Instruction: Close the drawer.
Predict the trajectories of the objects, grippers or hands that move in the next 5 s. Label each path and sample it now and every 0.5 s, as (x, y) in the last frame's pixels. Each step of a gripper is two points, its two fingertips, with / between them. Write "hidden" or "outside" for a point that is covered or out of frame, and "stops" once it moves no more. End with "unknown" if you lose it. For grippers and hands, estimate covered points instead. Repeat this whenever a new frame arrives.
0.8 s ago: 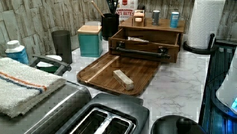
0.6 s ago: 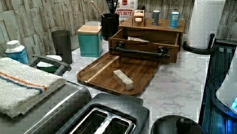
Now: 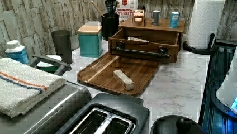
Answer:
wooden drawer with black handle: (146, 44) (146, 44) (146, 44) (146, 44) (146, 44) (147, 42) (150, 38) (151, 36) (151, 35) stops
black robot gripper: (113, 19)/(111, 18) (115, 33)/(113, 32) (120, 51)/(119, 49) (128, 61)/(127, 60) (133, 61)/(132, 59) (136, 58)/(135, 57) (139, 53)/(138, 51) (141, 48)/(140, 47) (142, 46)/(141, 45) (143, 45)/(143, 43) (144, 44)/(143, 42)

